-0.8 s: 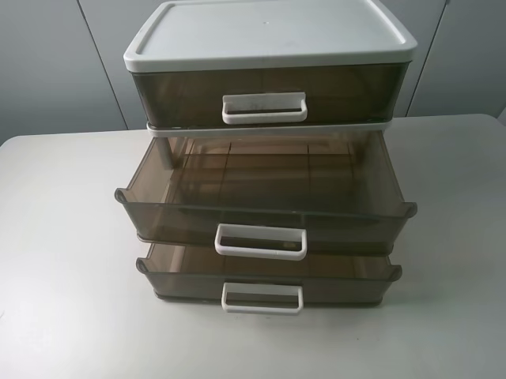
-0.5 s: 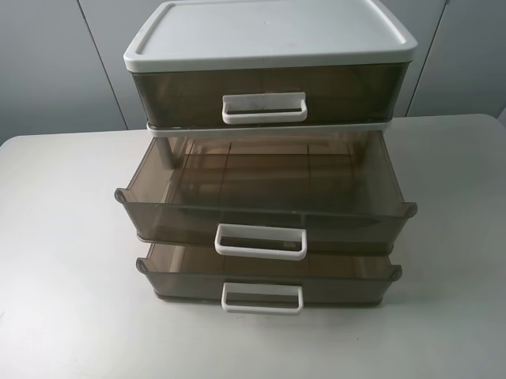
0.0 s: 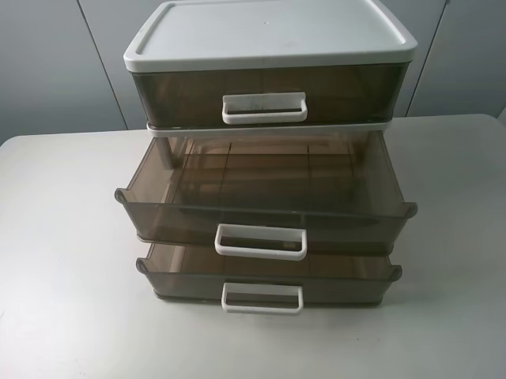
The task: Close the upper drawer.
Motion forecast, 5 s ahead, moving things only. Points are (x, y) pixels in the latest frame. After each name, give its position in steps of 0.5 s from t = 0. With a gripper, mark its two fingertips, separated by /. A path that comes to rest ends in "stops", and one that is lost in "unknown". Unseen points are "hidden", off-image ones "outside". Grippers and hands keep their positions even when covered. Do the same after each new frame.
translucent brown drawer with white handle: (266, 188) (266, 188) (266, 188) (266, 188) (266, 188) (266, 188) (266, 188) (268, 176) (269, 165) (269, 163) (269, 160)
black robot gripper: outside outside outside (267, 205)/(296, 112) (225, 330)/(227, 215) (247, 325)/(241, 230) (252, 323)/(246, 234) (251, 293)/(251, 211) (247, 267)/(251, 188) (244, 267)/(250, 182) (249, 268)/(255, 182)

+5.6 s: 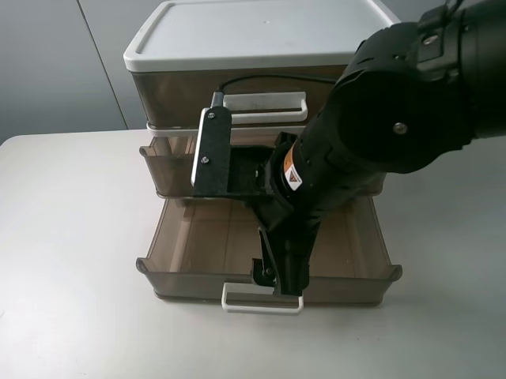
black robot gripper: (255, 270)/(263, 182) (251, 256)/(262, 170) (251, 250)/(261, 166) (244, 243)/(256, 160) (252, 247)/(272, 161) (259, 249)/(283, 161) outside outside outside outside outside

